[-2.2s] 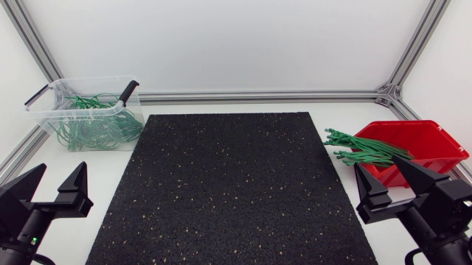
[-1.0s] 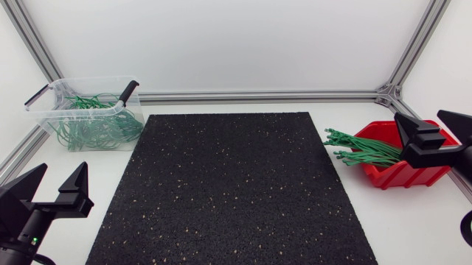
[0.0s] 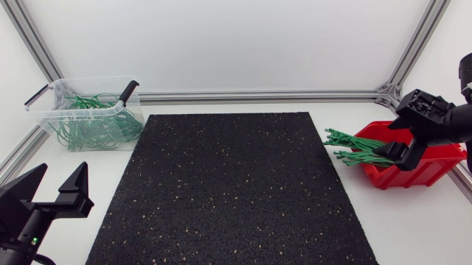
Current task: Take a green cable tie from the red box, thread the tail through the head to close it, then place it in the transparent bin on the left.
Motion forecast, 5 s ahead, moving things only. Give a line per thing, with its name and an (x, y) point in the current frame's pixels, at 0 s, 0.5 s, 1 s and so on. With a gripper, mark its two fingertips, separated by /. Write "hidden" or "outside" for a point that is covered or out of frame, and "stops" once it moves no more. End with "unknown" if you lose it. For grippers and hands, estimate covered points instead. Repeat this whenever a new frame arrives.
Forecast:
green cable tie: (378, 159) (378, 159) (378, 159) (379, 159) (381, 160) (384, 152) (379, 160) (336, 174) (301, 189) (290, 198) (278, 187)
robot's left gripper: (48, 165)/(91, 163) (46, 165)/(90, 163) (47, 165)/(90, 163) (47, 165)/(90, 163) (47, 165)/(90, 164) (47, 165)/(90, 164) (47, 166)/(89, 163) (48, 166)/(90, 164) (54, 167)/(95, 165) (74, 166)/(111, 165) (96, 165)/(130, 163)
robot's right gripper: (370, 154)/(387, 128) (364, 172)/(370, 150) (362, 171)/(365, 156) (362, 166)/(363, 162) (366, 163)/(366, 163) (370, 151)/(370, 151) (352, 146)/(352, 146) (310, 158)/(310, 158) (272, 160)/(272, 160) (260, 161)/(260, 161) (254, 155)/(254, 155)

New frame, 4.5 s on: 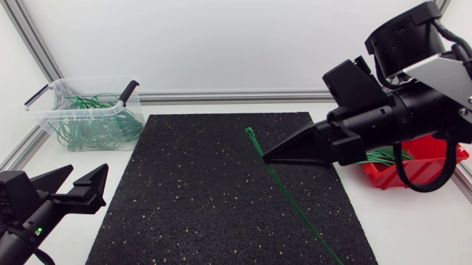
green cable tie: (290, 198) (278, 187) (273, 181) (268, 182) (257, 175) (250, 172) (249, 174) (241, 169) (230, 168) (220, 167) (218, 174)
robot's left gripper: (74, 166)/(111, 165) (96, 165)/(130, 163) (125, 170)/(158, 165) (149, 173)/(184, 173) (183, 164)/(221, 172) (210, 159)/(251, 172) (219, 154)/(258, 166) (227, 151)/(246, 157) (231, 151)/(233, 152) (223, 163)/(224, 163) (222, 174)/(223, 174)
robot's right gripper: (260, 161)/(260, 161) (254, 155)/(254, 155) (241, 154)/(241, 154) (246, 147)/(246, 147) (241, 119)/(241, 119) (240, 112)/(240, 112) (240, 115)/(240, 115) (241, 114)/(241, 114) (229, 104)/(230, 104) (234, 110)/(256, 111) (243, 144)/(255, 123)

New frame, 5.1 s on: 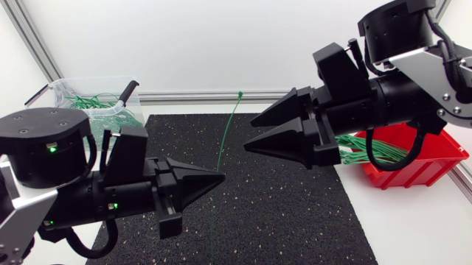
green cable tie: (218, 176) (231, 184) (231, 188) (231, 193) (232, 199) (234, 210) (235, 222) (236, 226) stops
robot's left gripper: (224, 180)/(224, 180) (236, 195)/(237, 195) (238, 197)/(238, 197) (238, 196)/(238, 196) (210, 170)/(222, 179) (207, 162)/(222, 176) (224, 166)/(241, 181) (230, 162)/(244, 174) (235, 167)/(243, 175) (237, 167)/(240, 171) (240, 172)/(240, 173)
robot's right gripper: (241, 149)/(249, 124) (238, 176)/(235, 148) (230, 184)/(225, 165) (225, 181)/(225, 178) (234, 184)/(234, 184) (235, 215)/(235, 215) (232, 224)/(232, 224) (231, 223)/(231, 223) stops

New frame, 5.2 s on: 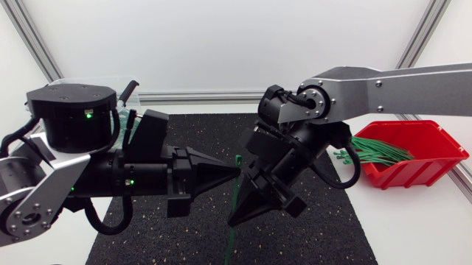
green cable tie: (233, 227) (218, 222) (220, 200) (206, 189) (195, 186) (193, 188) (195, 190) (197, 191) (198, 192) (200, 194) (203, 198)
robot's left gripper: (240, 174)/(240, 174) (218, 163)/(218, 164) (212, 123)/(212, 123) (198, 108)/(198, 108) (189, 108)/(189, 108) (189, 111)/(189, 111) (193, 115)/(193, 115) (195, 117)/(195, 117) (199, 119)/(199, 119) (199, 120)/(199, 120) (198, 127)/(198, 127)
robot's right gripper: (227, 228)/(227, 228) (252, 212)/(248, 187) (270, 209)/(261, 172) (262, 180)/(257, 140) (241, 170)/(237, 126) (219, 185)/(207, 147) (209, 212)/(189, 193) (205, 243)/(189, 236) (201, 252)/(194, 250) (198, 251)/(197, 251) (196, 251)/(196, 251)

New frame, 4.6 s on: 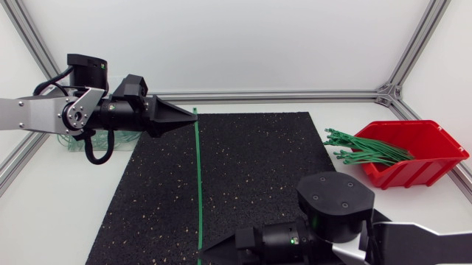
green cable tie: (200, 194) (203, 199) (207, 204) (213, 212) (216, 221) (219, 230) (218, 234) (223, 223) (230, 215) (234, 211) (235, 211)
robot's left gripper: (198, 121)/(198, 121) (198, 129)/(198, 128) (201, 141)/(201, 141) (206, 145)/(206, 145) (216, 158)/(216, 158) (225, 168)/(225, 168) (211, 165)/(211, 165) (215, 165)/(215, 166) (220, 159)/(220, 160) (221, 156)/(221, 156) (220, 154)/(220, 154)
robot's right gripper: (197, 254)/(197, 254) (193, 248)/(193, 247) (204, 262)/(204, 262) outside outside outside (192, 255)/(192, 255) (200, 191)/(200, 191) (211, 165)/(211, 165) (217, 173)/(217, 173) (218, 177)/(218, 177)

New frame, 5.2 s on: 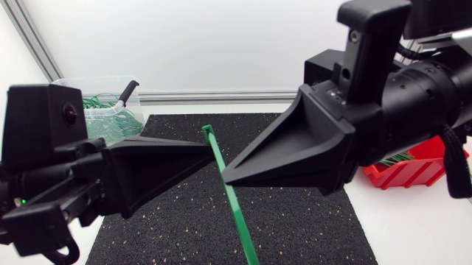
green cable tie: (235, 211) (235, 211) (235, 212) (233, 213) (237, 213) (238, 213) (238, 213) (239, 215) (241, 214) stops
robot's left gripper: (220, 154)/(220, 154) (222, 157)/(222, 157) (224, 158)/(224, 158) (224, 159)/(224, 159) (224, 160)/(224, 160) (226, 163)/(226, 163) (225, 159)/(225, 160) (228, 165)/(228, 165) (229, 161)/(229, 161) (231, 169)/(231, 170) (238, 183)/(238, 184)
robot's right gripper: (218, 180)/(218, 180) (217, 181)/(217, 181) (216, 183)/(216, 183) (217, 190)/(217, 190) (222, 184)/(222, 184) (220, 181)/(220, 181) (221, 185)/(221, 185) (222, 183)/(222, 183) (225, 184)/(225, 184) (229, 186)/(229, 186) (229, 176)/(229, 176)

